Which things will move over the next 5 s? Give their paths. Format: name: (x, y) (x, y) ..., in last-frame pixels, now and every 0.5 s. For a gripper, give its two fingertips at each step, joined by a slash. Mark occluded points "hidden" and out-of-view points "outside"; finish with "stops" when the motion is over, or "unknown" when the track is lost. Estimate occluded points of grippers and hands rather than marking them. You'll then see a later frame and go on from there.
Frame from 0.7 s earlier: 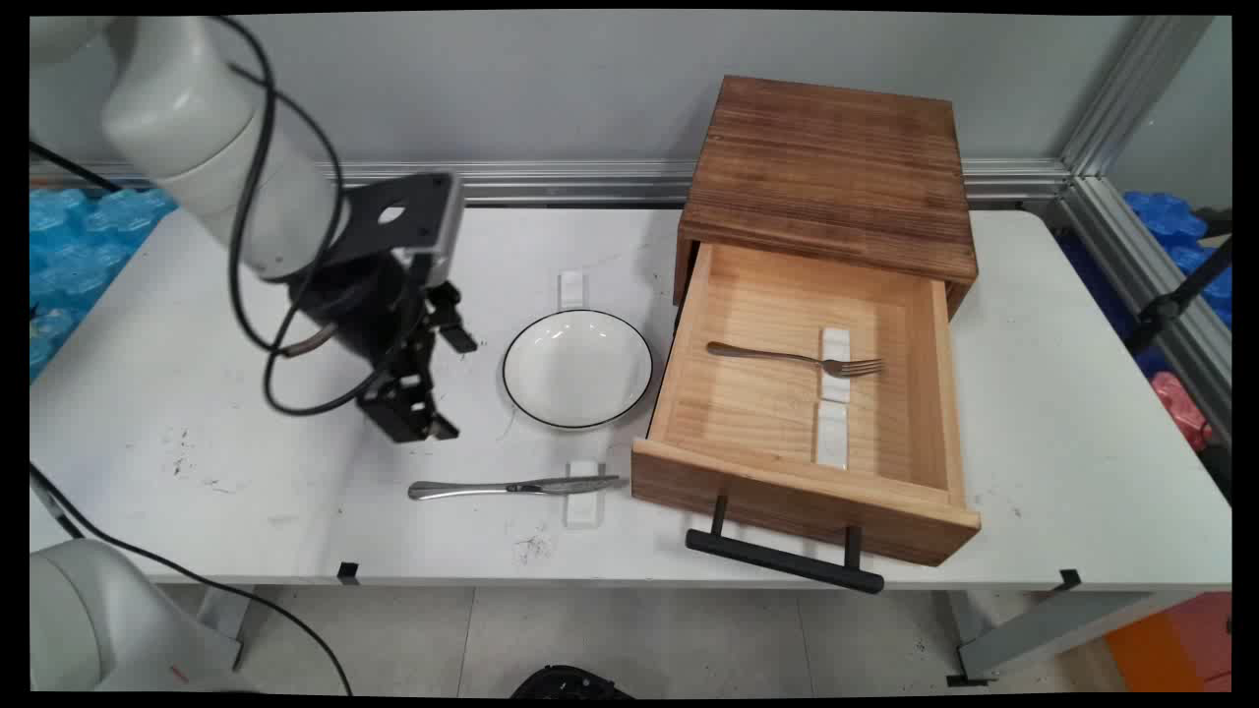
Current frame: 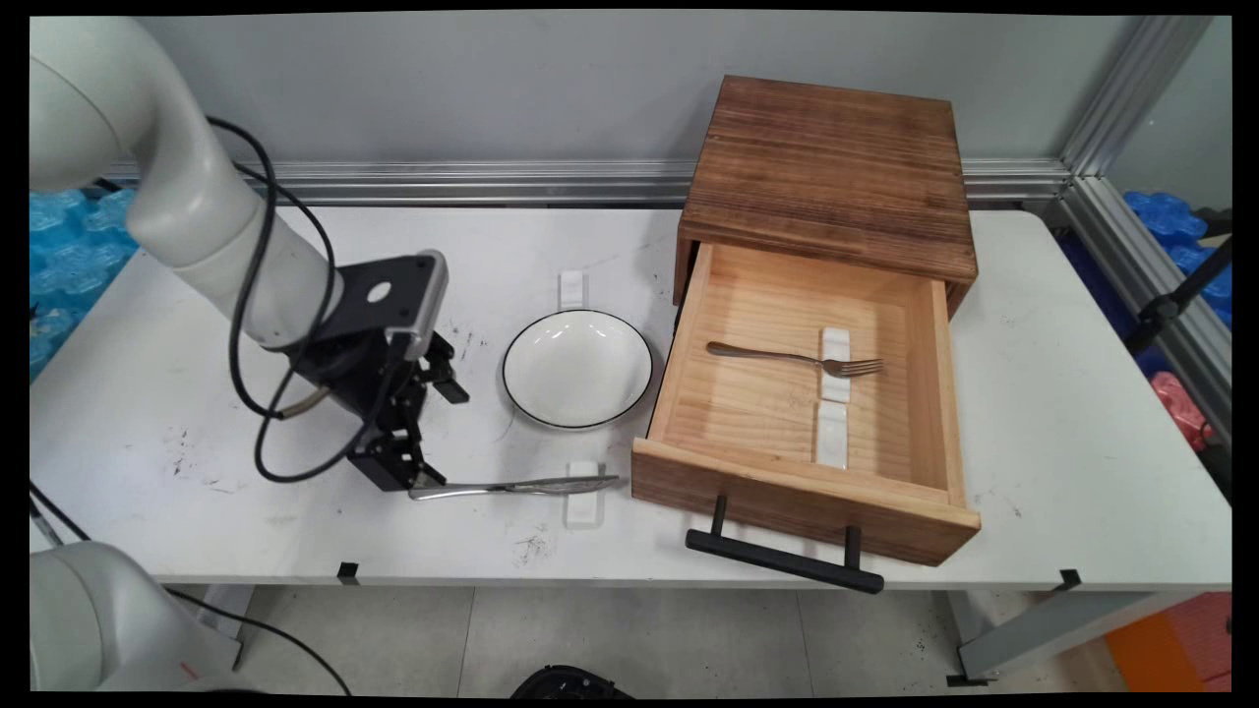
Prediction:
silver table knife: (517, 486) (517, 486) (517, 486) (517, 486) (517, 486) (517, 486) (517, 489) (513, 491) (506, 482) (480, 445) (540, 370)
black robot gripper: (441, 484)/(464, 399) (462, 500)/(482, 417) (480, 513)/(497, 433) (482, 513)/(495, 435) (488, 512)/(498, 437) (487, 517)/(499, 445) (487, 509)/(495, 465) (487, 497)/(490, 483) (480, 488)/(484, 474) (452, 451)/(456, 437) (506, 380)/(509, 365)

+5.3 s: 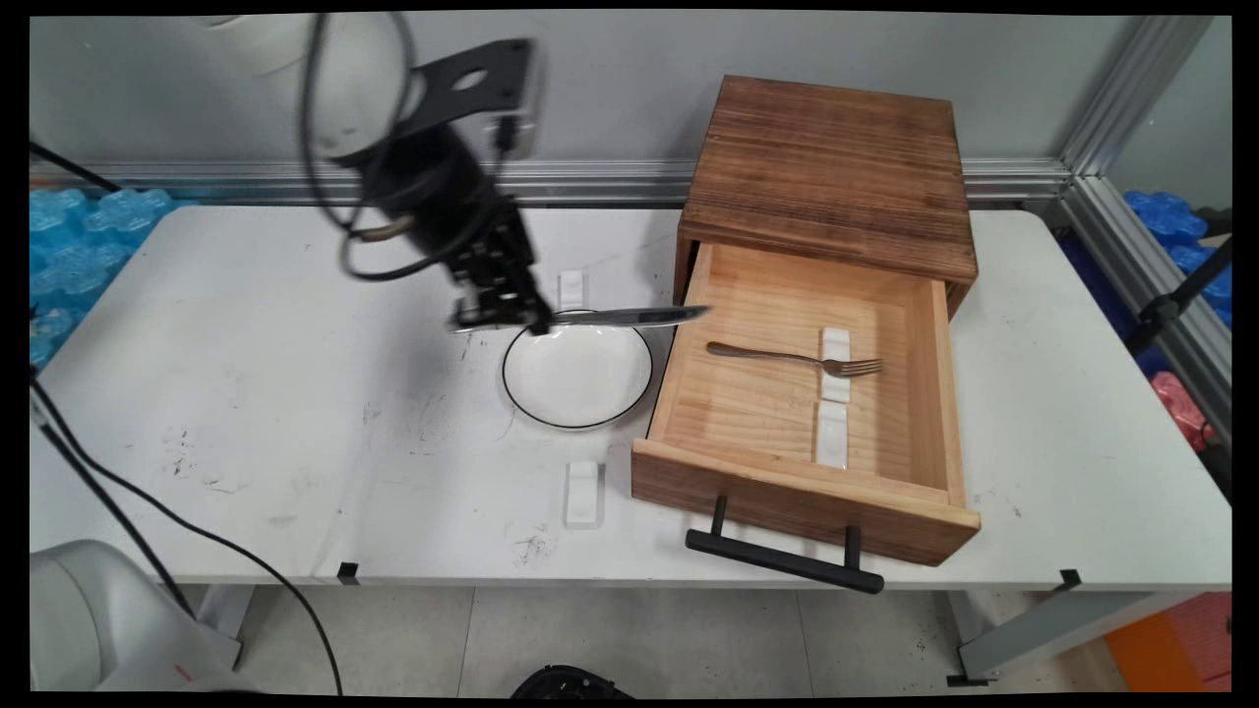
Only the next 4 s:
silver table knife: (584, 319) (695, 327) (773, 346) (801, 380) (801, 405) (791, 420) (786, 430) stops
black robot gripper: (545, 330)/(549, 315) (654, 337)/(658, 321) (731, 353)/(735, 337) (760, 383)/(762, 367) (762, 406)/(764, 390) (754, 420)/(756, 405) (749, 430)/(751, 417) (749, 439)/(753, 415) (748, 446)/(755, 409)

